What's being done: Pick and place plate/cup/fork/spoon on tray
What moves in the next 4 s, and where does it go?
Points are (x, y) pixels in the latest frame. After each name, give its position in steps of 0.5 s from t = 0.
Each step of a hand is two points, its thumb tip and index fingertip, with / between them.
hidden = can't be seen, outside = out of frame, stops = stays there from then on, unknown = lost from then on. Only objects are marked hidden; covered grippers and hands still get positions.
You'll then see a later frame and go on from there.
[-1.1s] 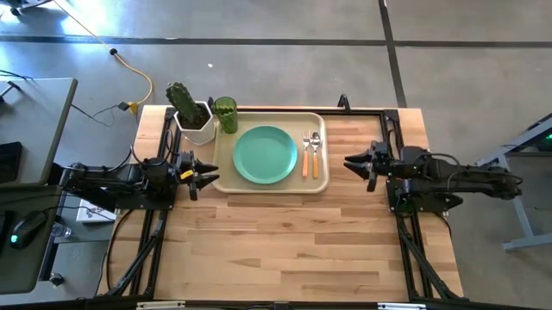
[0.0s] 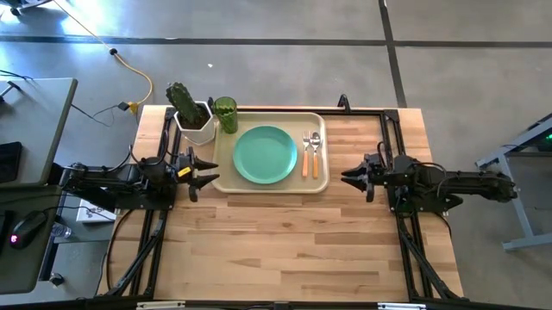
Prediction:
human hand: outside outside outside outside outside outside (1, 261)/(16, 244) (1, 238)/(20, 219) (2, 242)/(24, 224)

